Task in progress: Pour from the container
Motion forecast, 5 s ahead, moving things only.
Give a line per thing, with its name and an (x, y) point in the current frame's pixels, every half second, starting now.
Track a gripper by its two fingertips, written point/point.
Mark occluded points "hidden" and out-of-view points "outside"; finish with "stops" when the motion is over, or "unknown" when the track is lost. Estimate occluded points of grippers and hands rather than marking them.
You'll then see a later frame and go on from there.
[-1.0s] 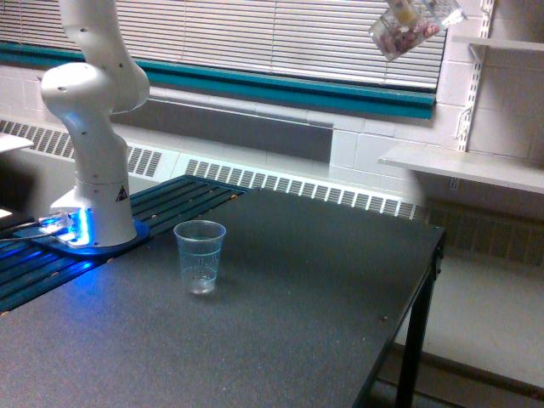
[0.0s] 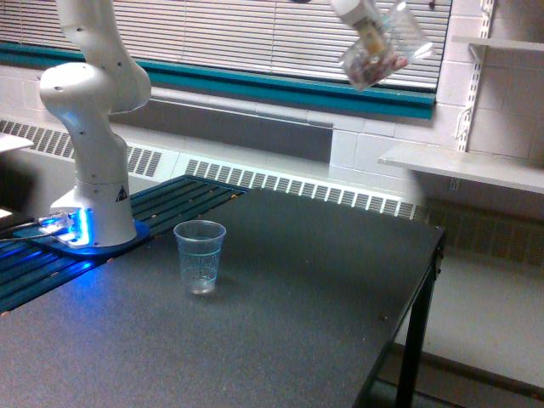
clear plastic container with beads: (385, 49) (343, 85) (304, 118) (268, 140) (232, 162) (210, 166) (196, 165) (191, 165) (182, 163) (173, 160) (172, 161)
gripper: (384, 62)/(385, 62) (341, 100)/(342, 100) (302, 132)/(303, 132) (262, 153)/(264, 153) (233, 173)/(234, 172) (209, 178)/(211, 177) (195, 175)/(197, 175) (190, 176)/(192, 176) (181, 173)/(183, 173) (169, 168)/(172, 168) (170, 168)/(173, 168)

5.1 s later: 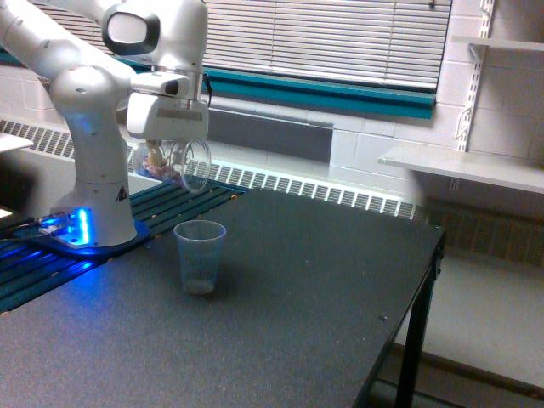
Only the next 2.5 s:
clear plastic container with beads: (173, 161) (173, 161) (169, 160) (165, 161) (163, 164) (162, 167)

